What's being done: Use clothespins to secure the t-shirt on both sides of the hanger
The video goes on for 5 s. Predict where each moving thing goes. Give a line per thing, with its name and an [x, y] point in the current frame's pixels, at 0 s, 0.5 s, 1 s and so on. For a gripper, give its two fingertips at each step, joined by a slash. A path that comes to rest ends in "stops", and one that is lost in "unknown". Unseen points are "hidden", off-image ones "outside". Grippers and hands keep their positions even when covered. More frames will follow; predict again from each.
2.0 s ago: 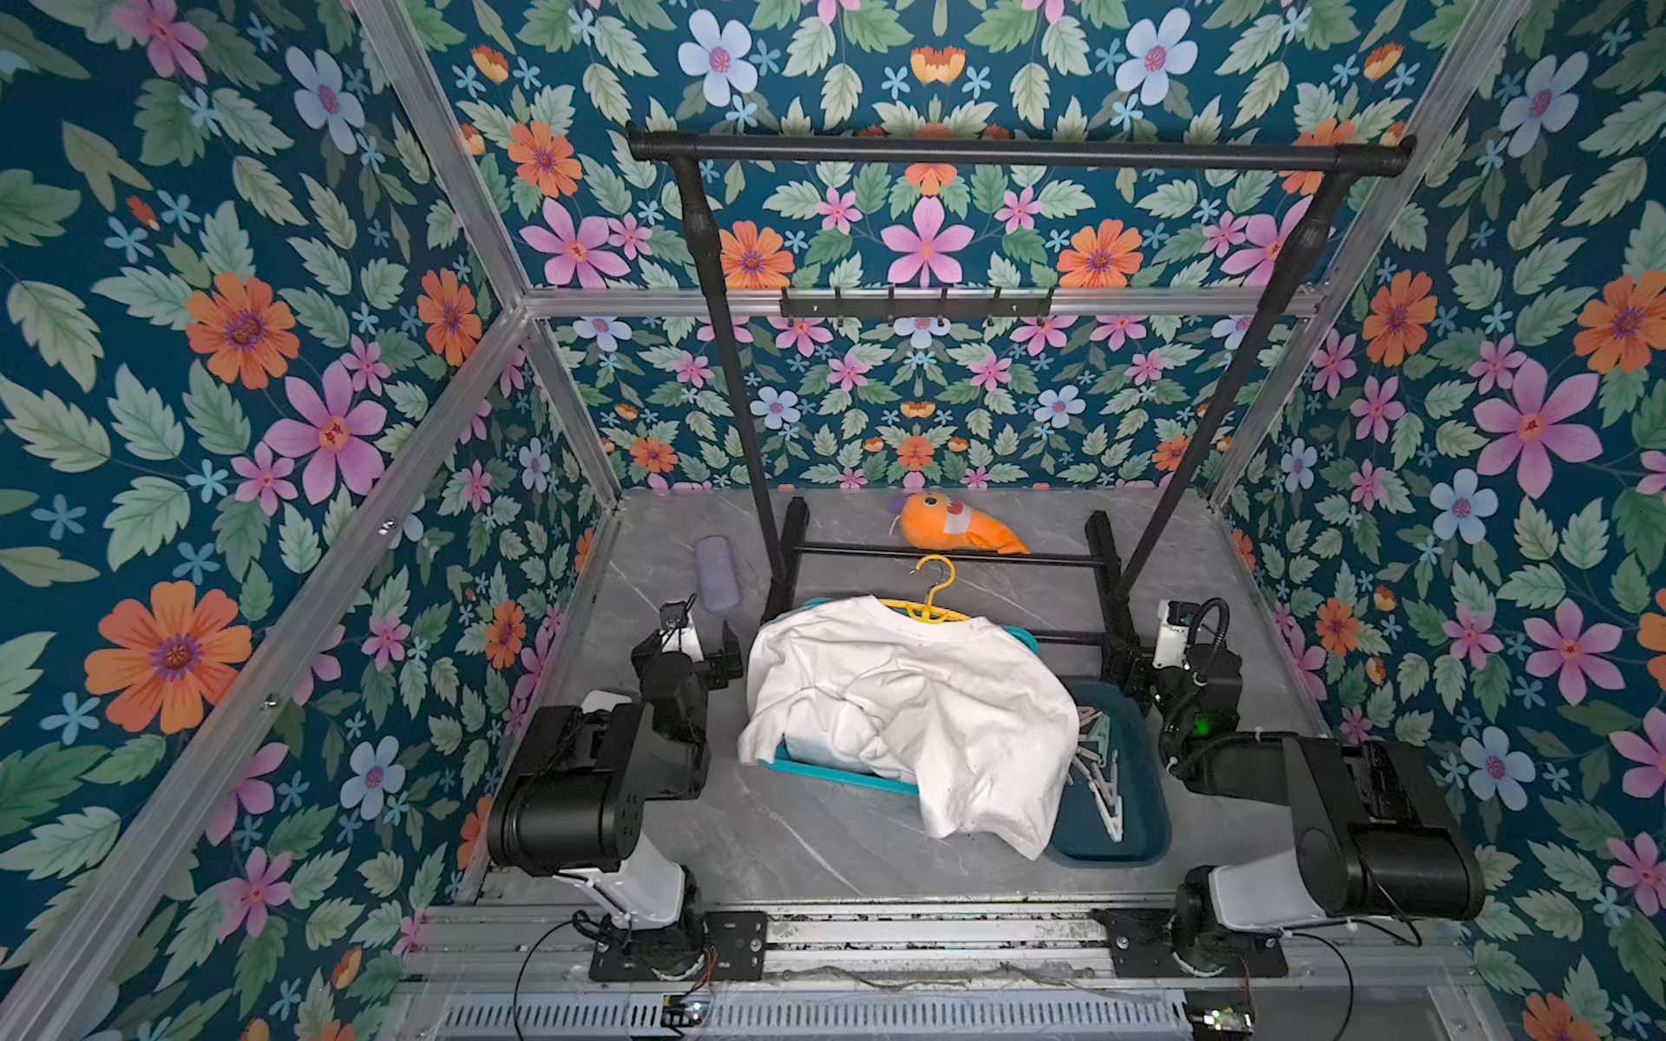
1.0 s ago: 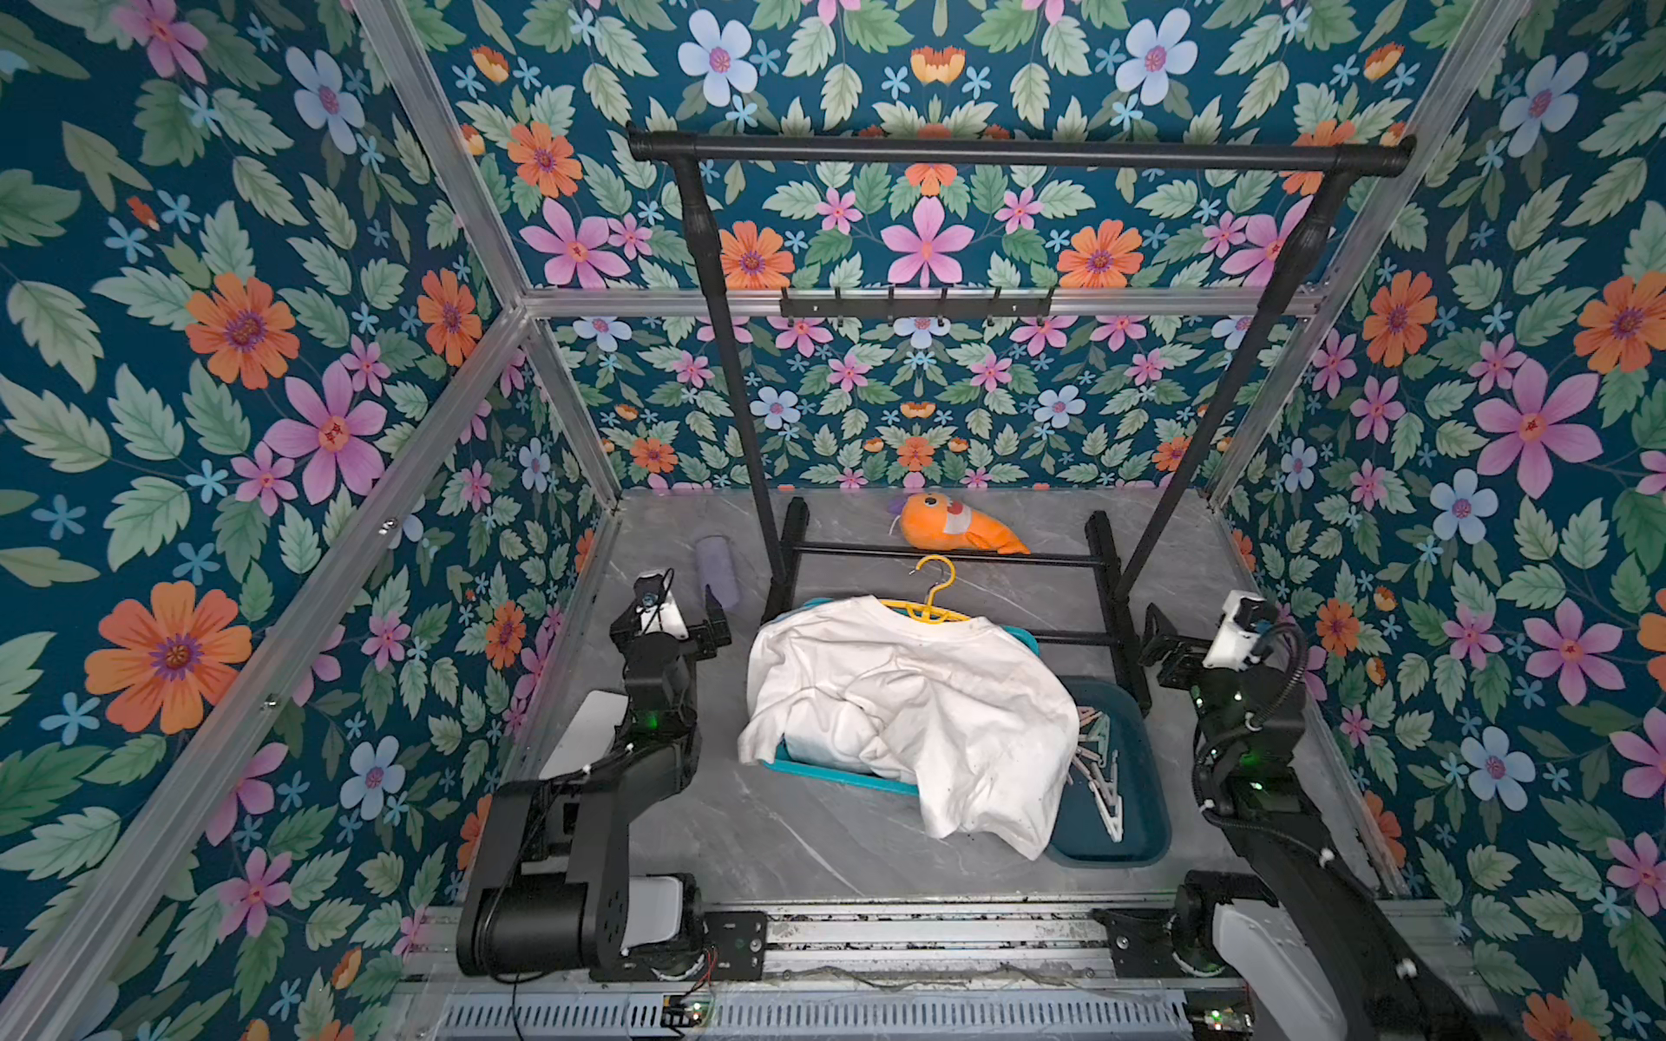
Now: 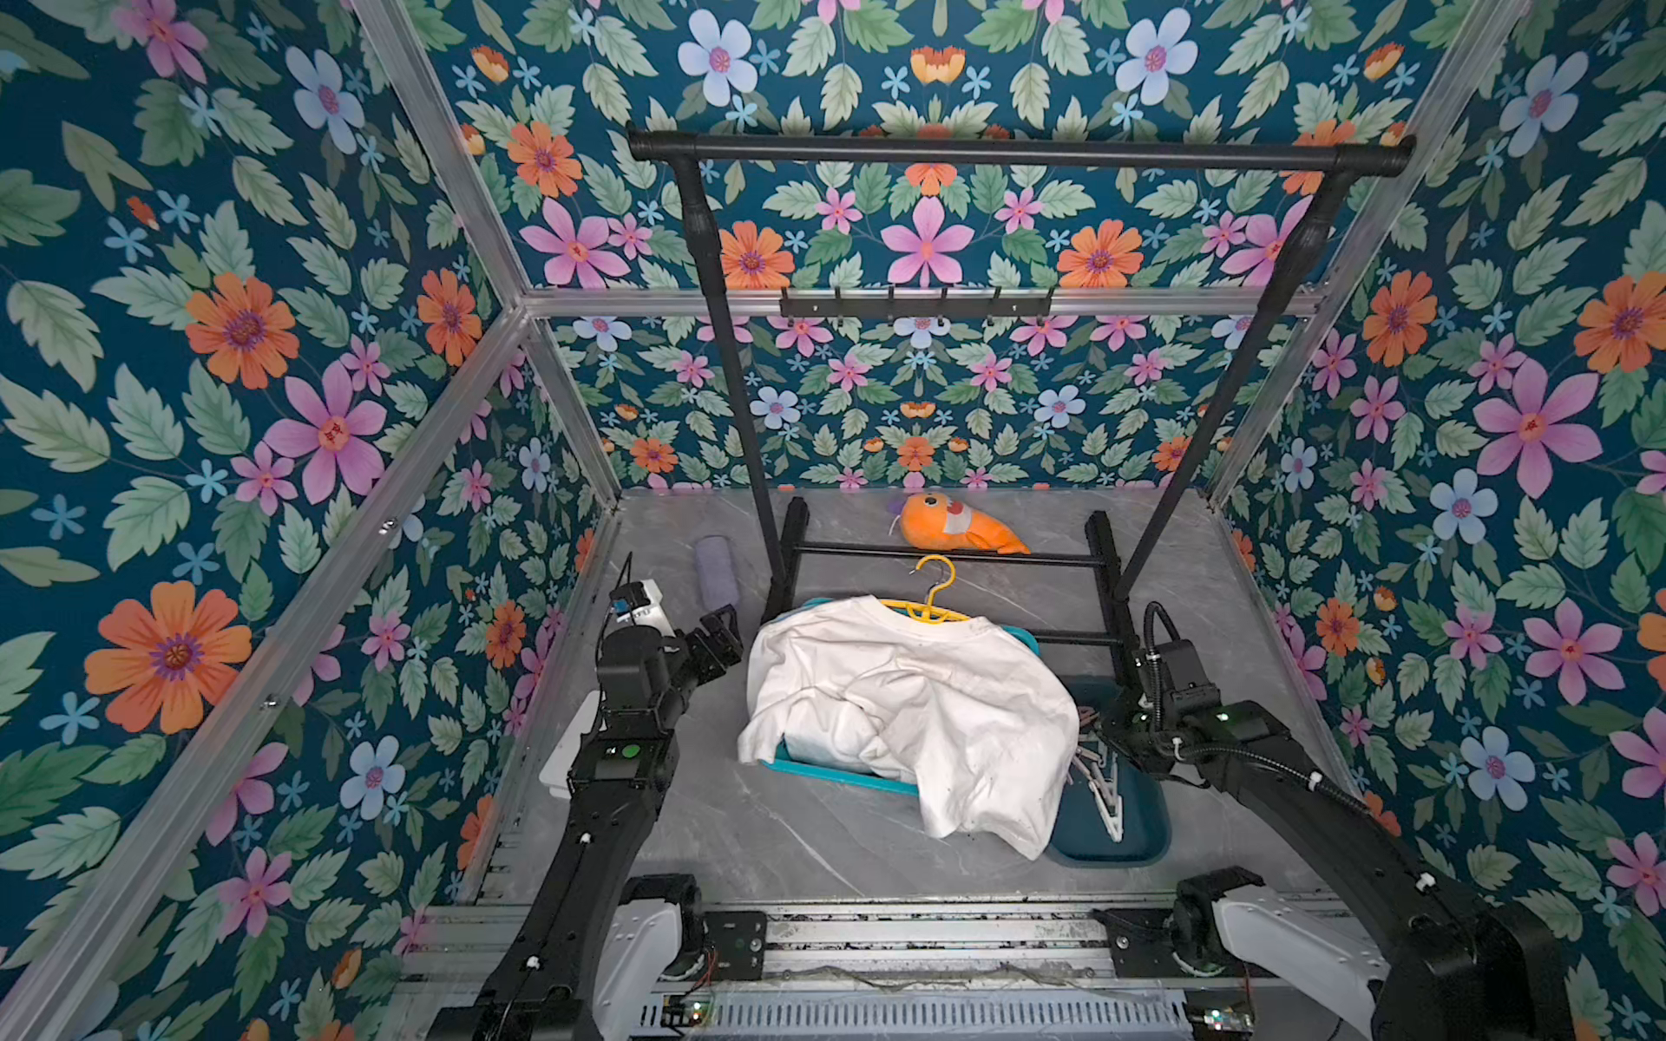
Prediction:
mint green clothespin: [1096, 734] [1096, 734] [1095, 731] [1094, 723] [1067, 701] [1028, 672] [996, 654] [981, 667] stops
robot's left gripper: [683, 632]/[731, 609] [691, 625]/[738, 606] [691, 618]/[738, 601] [690, 606]/[737, 591] [815, 578]/[850, 598] [900, 579]/[922, 637] [960, 633]/[965, 692] [976, 658]/[976, 701] [980, 673]/[980, 689] stops
robot's right gripper: [1092, 729]/[1104, 740] [1089, 718]/[1099, 730] [1090, 725]/[1097, 733] [1096, 724]/[1096, 725] [1099, 661]/[1099, 661] [1024, 643]/[1025, 643] [990, 669]/[990, 669] [982, 686]/[982, 685] [983, 691]/[983, 690] [984, 693]/[984, 693] [988, 702]/[991, 678]

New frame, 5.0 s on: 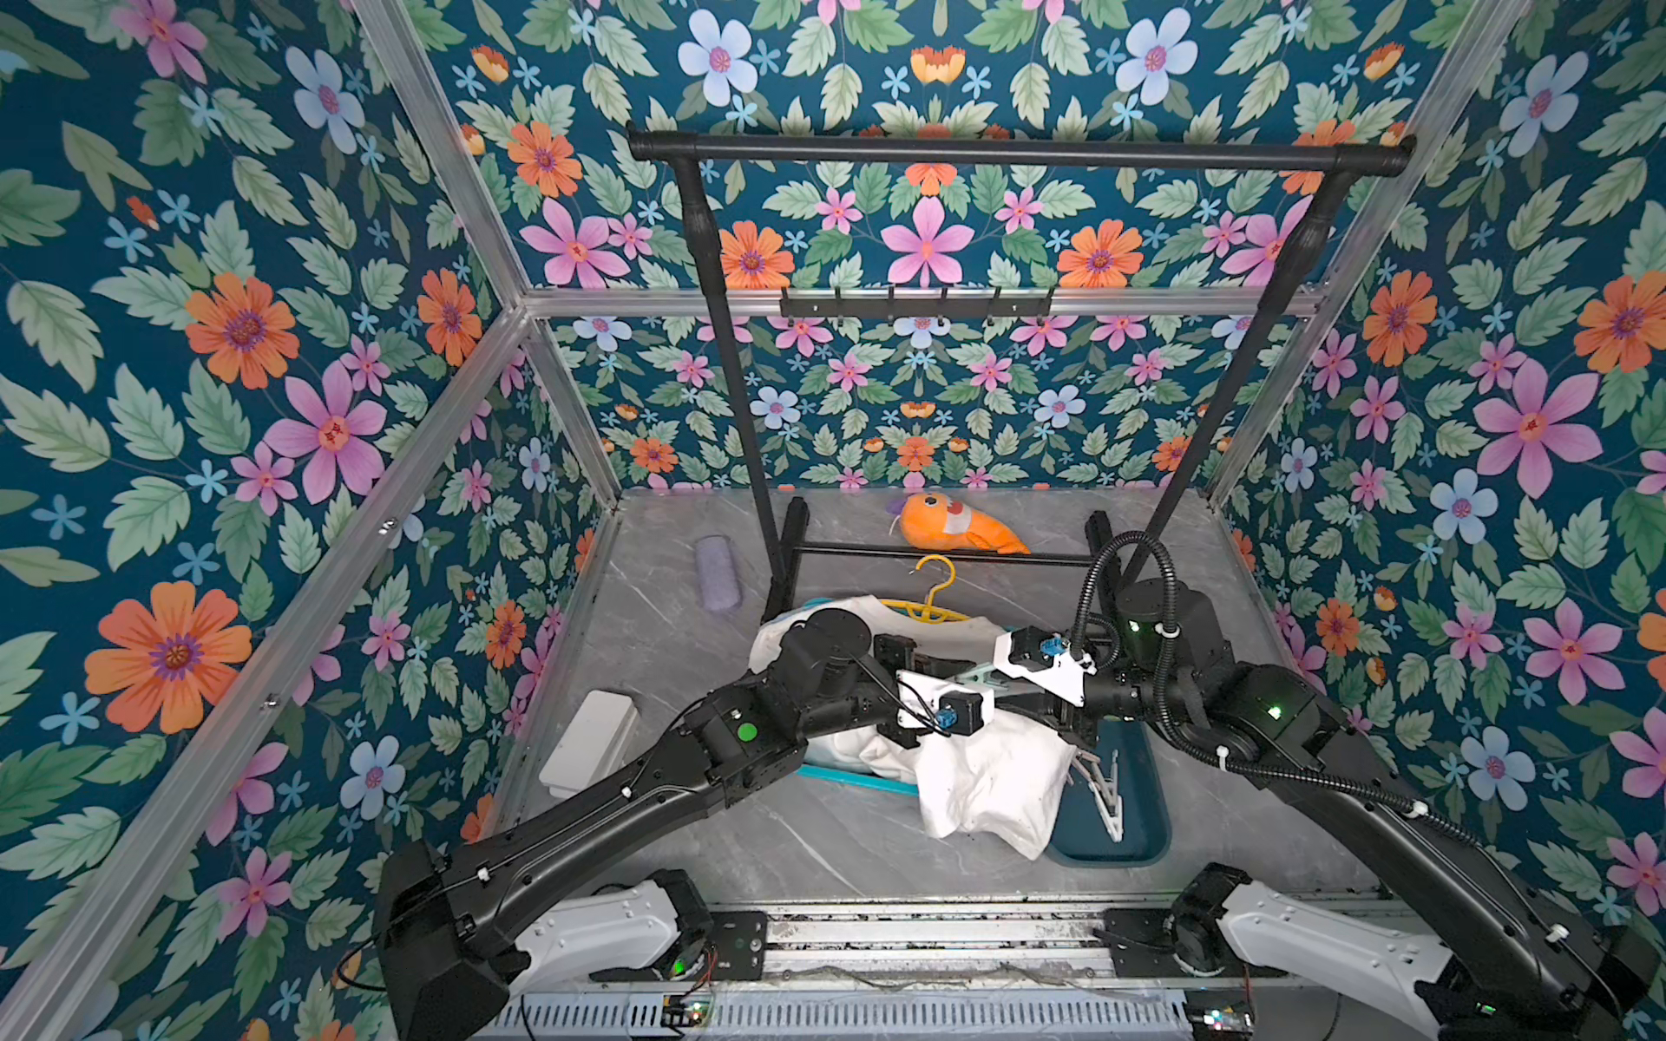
mint green clothespin: [974, 674] [981, 656] [981, 619] [986, 588] [995, 578] [1000, 578] [1002, 578] [1004, 578] [1007, 578] [1010, 578] [1038, 595]
robot's left gripper: [976, 671]/[977, 686] [967, 660]/[968, 675] [962, 623]/[967, 639] [975, 589]/[978, 605] [988, 586]/[990, 602] [991, 587]/[993, 603] [992, 587]/[994, 603] [993, 591]/[995, 607] [986, 567]/[998, 644] [935, 537]/[979, 607] [906, 564]/[927, 590]
robot's right gripper: [988, 701]/[990, 679] [1006, 716]/[1018, 662] [1064, 616]/[1078, 569] [1063, 639]/[1056, 562] [1031, 627]/[1020, 547] [1016, 612]/[1001, 548] [1012, 602]/[1001, 559] [1010, 591]/[1005, 570] [1009, 594]/[1005, 579] [1012, 564]/[1014, 557] [1046, 575]/[1051, 573]

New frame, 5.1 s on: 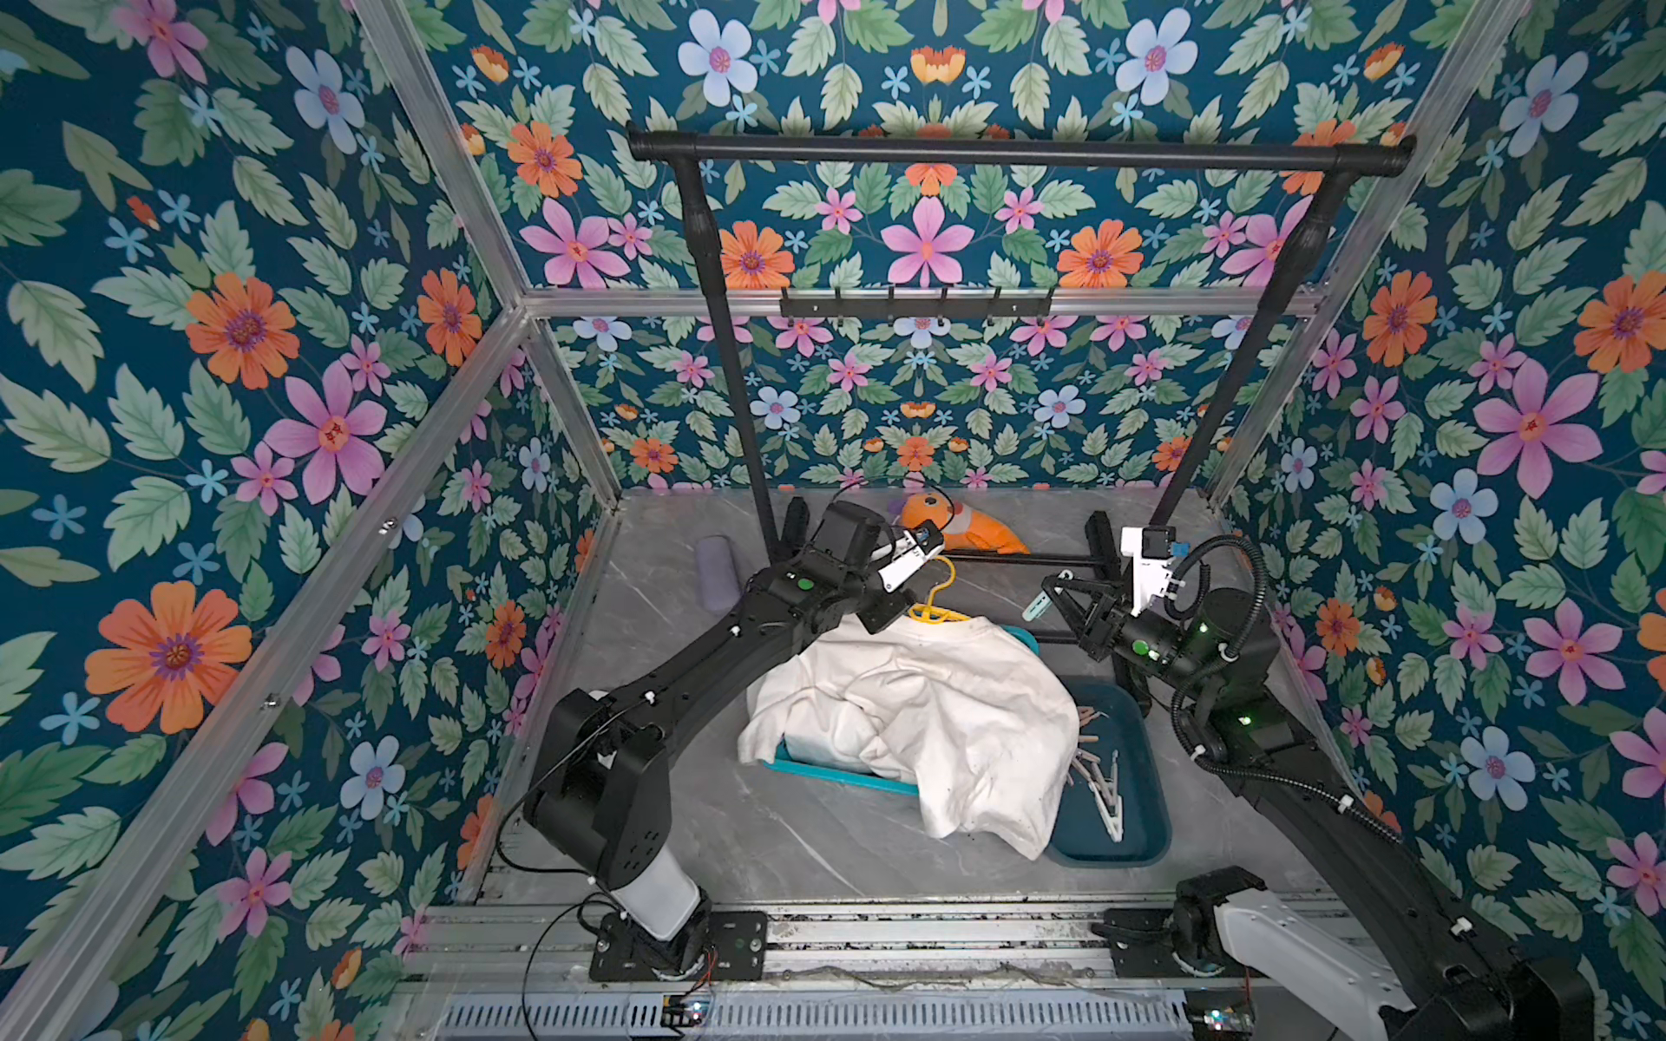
white t-shirt: [916, 708] [916, 708] [919, 702] [923, 696] [933, 691] [944, 691] [949, 692] stops
yellow hanger: [927, 606] [927, 606] [924, 602] [922, 594] [926, 572] [935, 570] [938, 571] [941, 574] [943, 578] stops
robot's left gripper: [897, 570]/[917, 599] [881, 592]/[890, 617] [894, 599]/[897, 607] [892, 604]/[893, 607] [891, 588]/[893, 592] [898, 581]/[899, 584] [902, 572]/[903, 576] [904, 575]/[905, 578] stops

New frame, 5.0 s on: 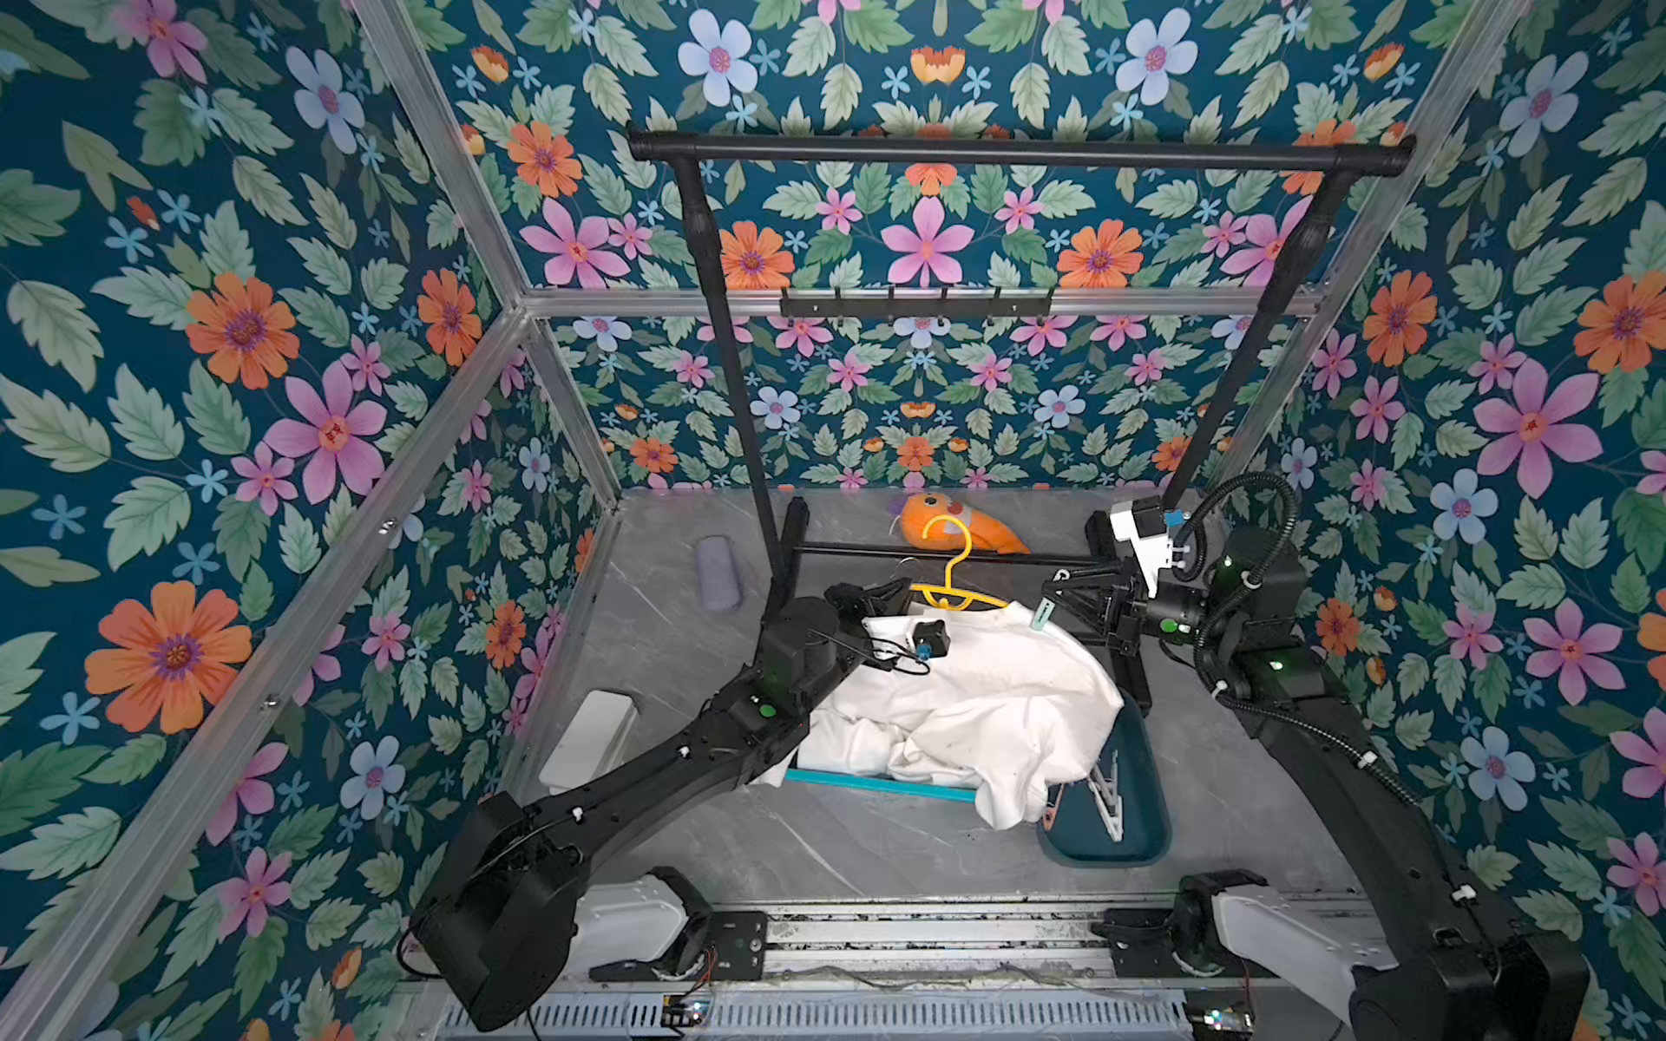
white t-shirt: [955, 703] [955, 703] [955, 700] [937, 692] [924, 694] [911, 695] stops
yellow hanger: [947, 586] [947, 588] [945, 583] [929, 573] [921, 582] [914, 591] stops
mint green clothespin: [1044, 606] [1041, 617] [1046, 588] [1020, 567] [1006, 573] [992, 578] stops
white clothespin: [1104, 778] [1104, 778] [1104, 778] [1104, 778] [1104, 778] [1104, 778] [1104, 778] [1104, 778] [1104, 780] [1086, 723] [1057, 628]
robot's left gripper: [911, 583]/[912, 586] [909, 583]/[910, 587] [908, 582]/[910, 586] [892, 579]/[894, 583] [874, 583]/[876, 588] [871, 544]/[893, 581] [855, 560]/[891, 598] [850, 577]/[887, 615] [847, 578]/[885, 615] [849, 573]/[887, 611] [914, 587]/[948, 642]
robot's right gripper: [1043, 587]/[1044, 583] [1041, 596]/[1043, 592] [1043, 603]/[1057, 566] [1091, 588]/[1129, 576] [1099, 726]/[1109, 733] [1083, 757]/[1092, 762] [1086, 758]/[1095, 762] [1086, 764]/[1098, 768] [1091, 769]/[1099, 772] [1102, 747]/[1103, 748] [1062, 619]/[1062, 619]

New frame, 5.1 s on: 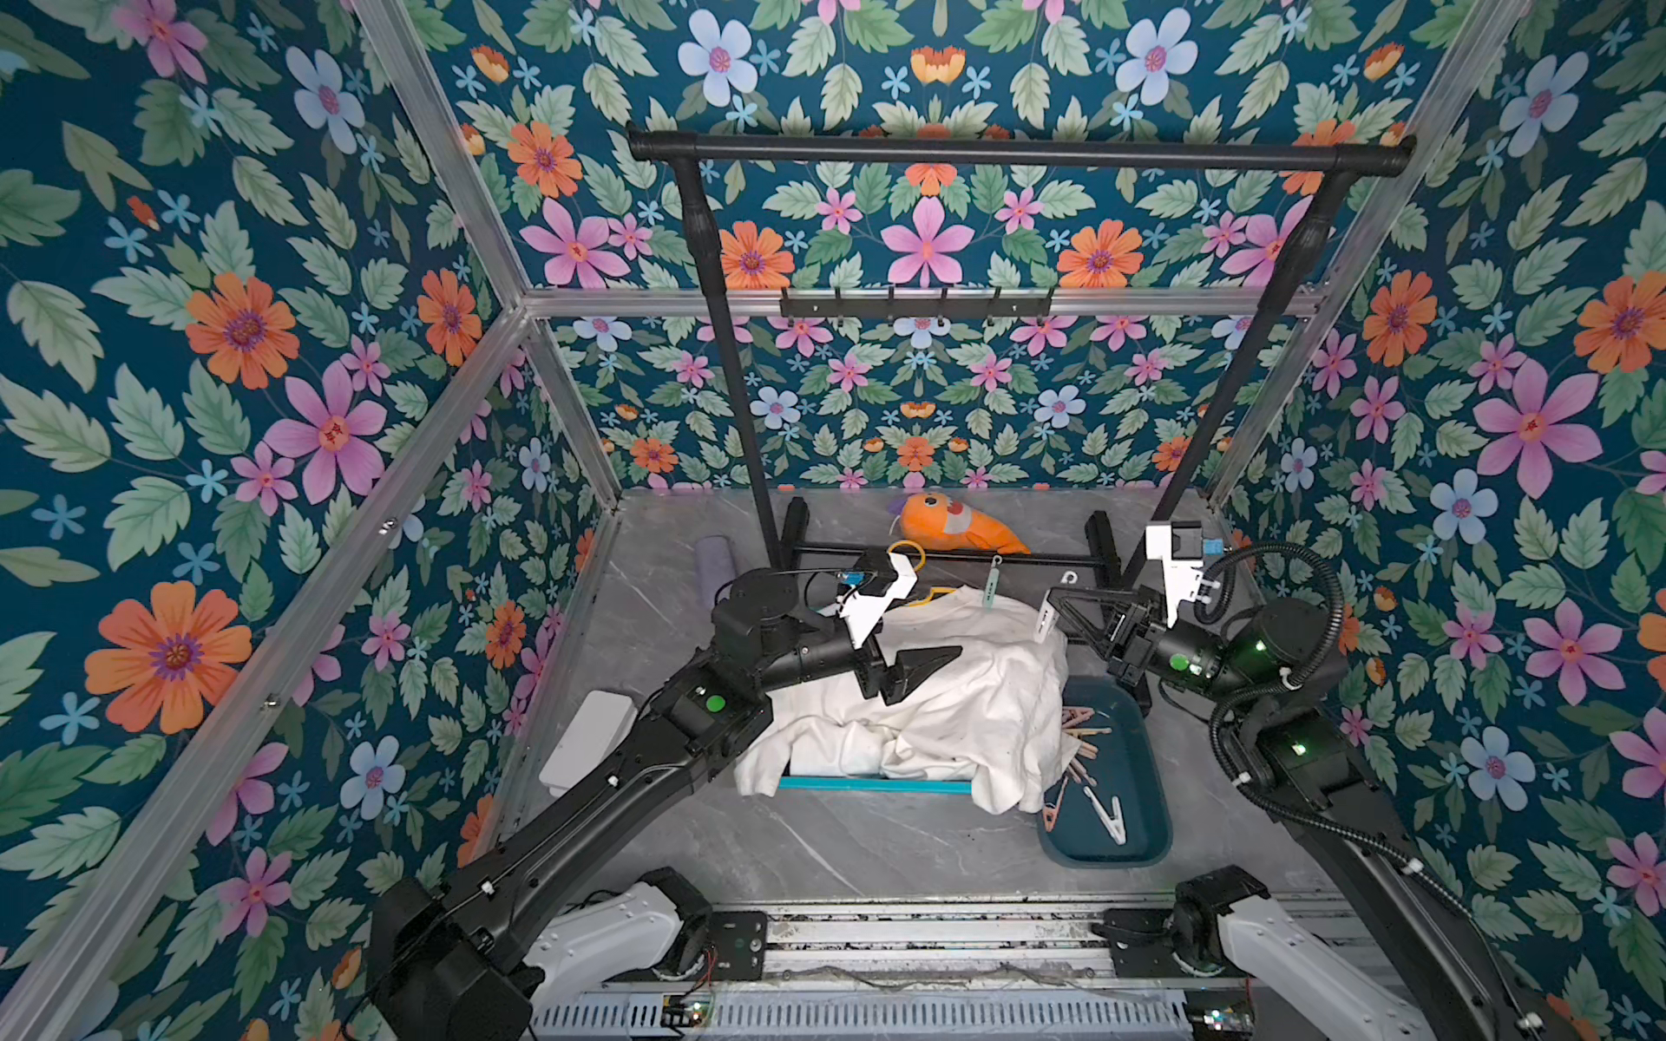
white clothespin: [1052, 609] [987, 612] [978, 614] [975, 615] [976, 609] [974, 600] [973, 599] [977, 598] [979, 597] [982, 602] [990, 612]
robot's left gripper: [932, 592]/[960, 650] [972, 608]/[982, 664] [982, 619]/[988, 666] [989, 637]/[990, 647] [989, 635]/[991, 646] [983, 620]/[987, 631] [984, 622]/[987, 633] [990, 625]/[992, 637] [990, 622]/[993, 634] [982, 607]/[994, 654] [958, 590]/[980, 661]
robot's right gripper: [1049, 595]/[1049, 595] [989, 608]/[989, 607] [981, 612]/[981, 611] [977, 620]/[977, 619] [979, 620]/[978, 615] [986, 639]/[985, 592] [973, 635]/[970, 594] [968, 623]/[964, 598] [968, 619]/[965, 602] [970, 621]/[966, 604] [978, 635]/[975, 617]

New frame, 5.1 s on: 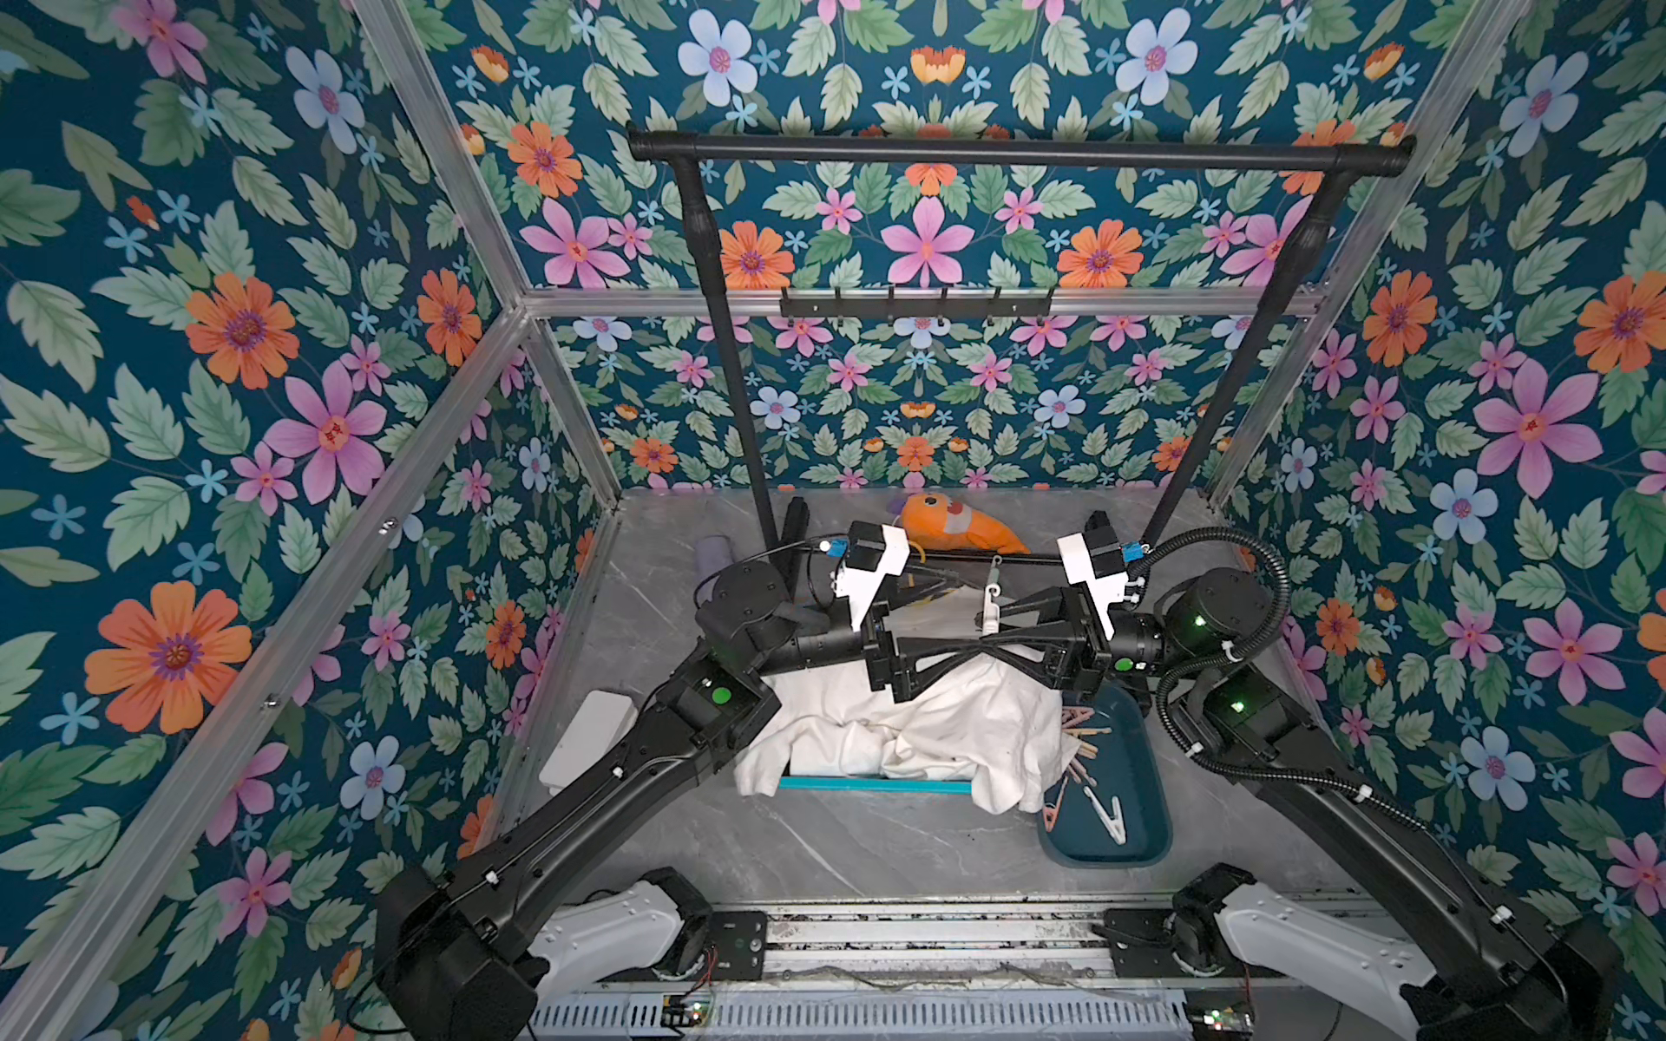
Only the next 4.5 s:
white clothespin: [992, 614] [990, 619] [989, 622] [987, 621] [983, 619] [982, 619] [970, 616] [914, 599] [858, 582] [836, 577]
robot's left gripper: [961, 580]/[981, 646] [991, 586]/[996, 621] [993, 589]/[998, 626] [995, 593]/[999, 625] [998, 604]/[1000, 620] [998, 609]/[999, 617] [990, 598]/[993, 606] [910, 542]/[914, 547] [851, 539]/[856, 543] [839, 545]/[843, 549]
robot's right gripper: [980, 640]/[977, 622] [981, 648]/[977, 630] [979, 648]/[975, 630] [975, 647]/[972, 630] [974, 645]/[971, 629] [975, 648]/[972, 631] [977, 648]/[977, 612] [1010, 587]/[1028, 566] [934, 595]/[957, 580] [947, 593]/[960, 576]

